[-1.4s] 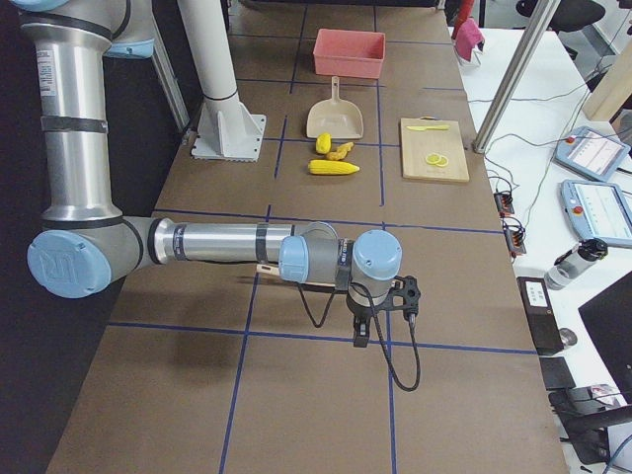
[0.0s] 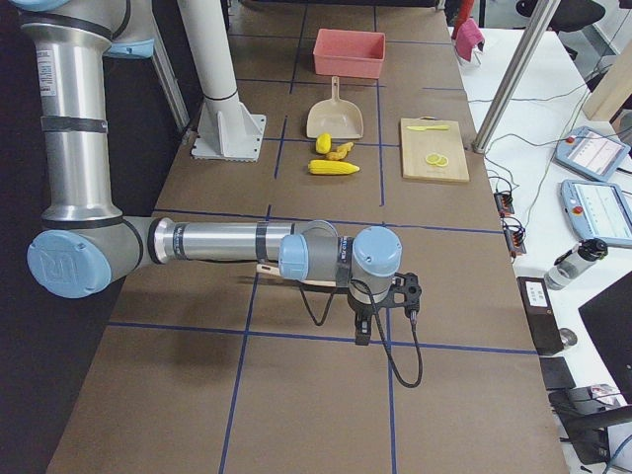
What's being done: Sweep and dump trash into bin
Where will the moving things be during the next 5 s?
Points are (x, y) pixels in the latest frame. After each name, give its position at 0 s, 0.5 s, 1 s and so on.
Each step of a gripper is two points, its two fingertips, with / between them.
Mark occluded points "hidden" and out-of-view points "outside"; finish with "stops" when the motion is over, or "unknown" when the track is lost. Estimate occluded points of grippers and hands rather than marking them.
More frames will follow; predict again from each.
robot's left gripper: outside outside outside/(374, 0) (380, 11)/(369, 18) (377, 27)/(363, 34) (375, 37)/(360, 44) (372, 42)/(357, 48) (372, 44)/(356, 50) (370, 47)/(354, 53) stops
robot's right gripper: (361, 301)/(360, 336) (363, 297)/(361, 332) (365, 292)/(364, 327) (362, 280)/(362, 314) (335, 246)/(333, 277) (316, 242)/(312, 270) (307, 253)/(302, 280) (293, 263)/(288, 289) (284, 266)/(279, 290) (280, 275)/(278, 284) (281, 270)/(279, 277)

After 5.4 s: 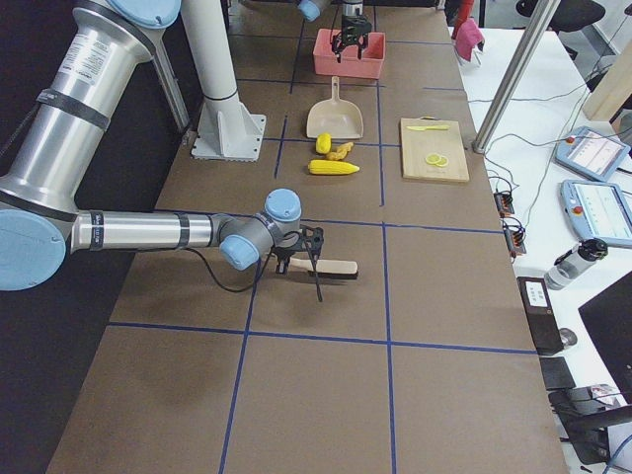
beige hand brush with black bristles: (315, 267) (321, 251) (324, 246) (326, 243) (328, 240) (329, 233) (331, 224) (329, 208) (328, 192) (326, 183) (323, 175)
robot's left gripper: (361, 61)/(342, 64) (353, 73)/(333, 74) (349, 87)/(329, 88) (351, 93)/(331, 94) (349, 96)/(332, 96) (344, 98)/(337, 98) (344, 97)/(337, 97) (343, 95)/(336, 95) (345, 94)/(338, 95) (343, 95)/(336, 96) (341, 97)/(333, 98)
robot's right gripper: (286, 261)/(285, 269) (292, 245)/(290, 252) (297, 236)/(296, 243) (298, 234)/(297, 241) (298, 234)/(297, 241) (298, 232)/(297, 239) (303, 217)/(301, 224) (303, 196)/(302, 202) (302, 184)/(301, 189) (294, 181)/(293, 186) (293, 174)/(293, 179)

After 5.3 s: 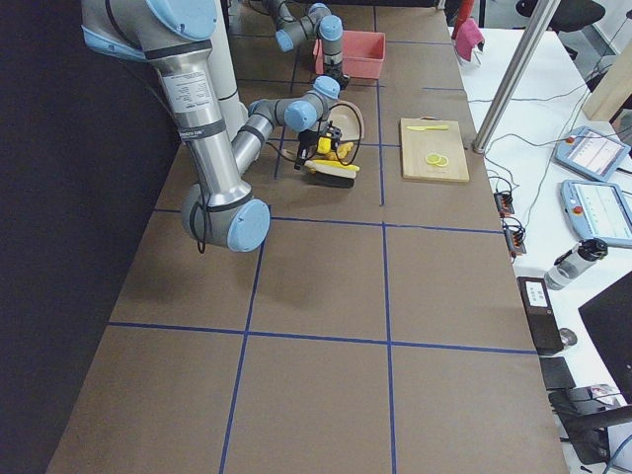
beige hand brush with black bristles: (322, 170) (321, 164) (320, 159) (320, 150) (321, 140) (320, 135) (321, 133) (325, 132) (333, 126) (339, 123) (341, 127)
beige dustpan: (337, 117) (336, 118) (334, 119) (333, 121) (332, 124) (330, 125) (328, 126) (327, 127) (326, 127) (326, 127) (330, 123)
yellow corn cob: (333, 168) (331, 164) (329, 159) (328, 152) (329, 144) (328, 142) (326, 141) (325, 142) (324, 140) (324, 138) (328, 134)
yellow oval toy vegetable: (323, 143) (321, 142) (319, 142) (317, 137) (316, 130) (314, 128) (312, 129) (311, 131) (310, 130) (310, 129) (315, 126)
tan ginger root: (341, 151) (340, 150) (340, 149) (340, 144) (341, 136) (338, 132) (335, 130) (333, 132) (332, 131) (332, 130) (336, 126)
robot's left gripper: (340, 98)/(333, 98) (340, 98)/(333, 99) (339, 98)/(332, 99) (337, 102)/(330, 102) (338, 104)/(331, 104) (337, 106)/(329, 106) (336, 107)/(329, 107) (334, 112)/(327, 112) stops
robot's right gripper: (297, 164)/(296, 168) (297, 153)/(297, 157) (295, 152)/(294, 157) (296, 144)/(295, 148) (298, 133)/(297, 137) (298, 126)/(297, 131) (298, 125)/(297, 129) (303, 124)/(302, 128) (307, 117)/(306, 122) (314, 113)/(312, 118) (316, 118)/(314, 123)

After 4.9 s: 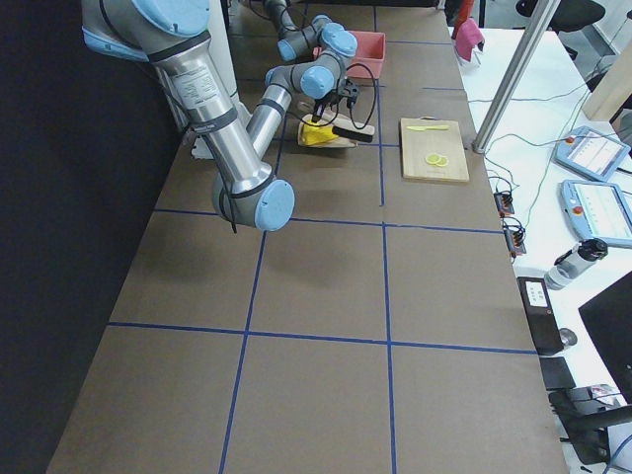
beige hand brush with black bristles: (341, 125) (343, 131) (346, 137) (350, 147) (354, 157) (357, 166) (355, 174) (348, 192) (339, 214) (336, 219) (334, 224)
beige dustpan: (328, 125) (338, 117) (349, 102) (358, 71) (367, 41) (374, 16) (372, 5) (366, 1) (359, 2) (358, 5) (356, 8)
yellow corn cob: (326, 136) (336, 126) (347, 109) (356, 78) (366, 47) (373, 20) (373, 7) (367, 2) (358, 3) (358, 6) (358, 10)
yellow oval toy vegetable: (312, 128) (323, 119) (334, 103) (342, 72) (350, 42) (357, 20) hidden hidden (347, 2) (344, 4) (341, 7)
tan ginger root: (334, 128) (343, 120) (352, 104) (360, 73) (368, 42) (373, 19) hidden hidden hidden hidden (354, 2)
robot's left gripper: (332, 113)/(325, 112) (335, 111)/(328, 111) (346, 95)/(338, 94) (353, 66)/(345, 67) (358, 38)/(350, 39) (360, 8)/(354, 9) outside outside outside stops
robot's right gripper: (315, 116)/(313, 121) (316, 121)/(315, 126) (316, 128)/(315, 133) (321, 138)/(320, 143) (325, 151)/(324, 156) (326, 161)/(325, 167) (323, 170)/(323, 175) (317, 186)/(317, 191) (304, 214)/(304, 220) (299, 219)/(299, 225) (300, 221)/(299, 227)

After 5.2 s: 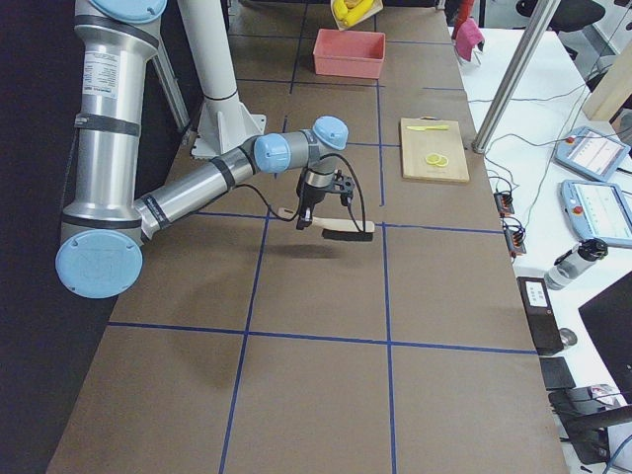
beige hand brush with black bristles: (333, 226) (333, 228) (334, 232) (335, 242) (337, 252) (333, 255) (329, 256) (326, 255) (326, 252) stops
beige dustpan: (355, 9) (351, 9) (350, 10) (353, 10) (356, 10) (356, 12) (355, 14) (355, 20) (356, 29) (356, 40) (346, 73)
yellow oval toy vegetable: (340, 8) (337, 33) (337, 51) (340, 52) (343, 54) (344, 54) (344, 54) hidden hidden hidden hidden
tan ginger root: (354, 2) (366, 34) (374, 56) stops
robot's left gripper: outside outside outside outside outside outside outside outside outside (353, 23)/(346, 25) (348, 58)/(340, 58)
robot's right gripper: (300, 221)/(299, 228) (301, 222)/(301, 229) (302, 228)/(302, 235) (303, 238)/(302, 245) (306, 245)/(305, 252) (302, 246)/(300, 253) (298, 248)/(297, 255) (301, 238)/(298, 258) (317, 230)/(312, 256) (332, 251)/(330, 279) (329, 287)/(332, 318)

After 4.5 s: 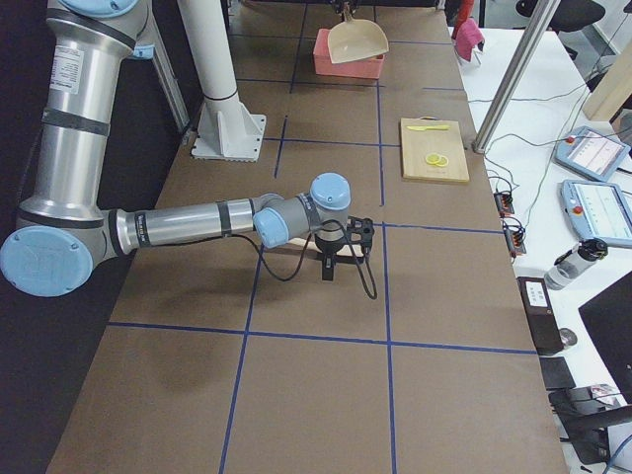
beige dustpan: (357, 38) (347, 71) (342, 95) (340, 106) (339, 109) (338, 113) stops
robot's left gripper: (354, 20)/(346, 22) (348, 55)/(341, 56) (347, 77)/(340, 77) (351, 90)/(344, 90) (348, 94)/(341, 94) (347, 96)/(339, 95) (353, 93)/(333, 92) (361, 79)/(341, 80) (384, 45)/(366, 54) (384, 2)/(374, 14) outside
robot's right gripper: (331, 248)/(329, 276) (330, 285)/(333, 316) (326, 288)/(328, 320) (328, 286)/(331, 318) (328, 286)/(331, 318) (328, 287)/(331, 318) (328, 287)/(331, 318) (329, 285)/(332, 317) (337, 280)/(342, 311) (340, 275)/(345, 306) (341, 271)/(346, 302)

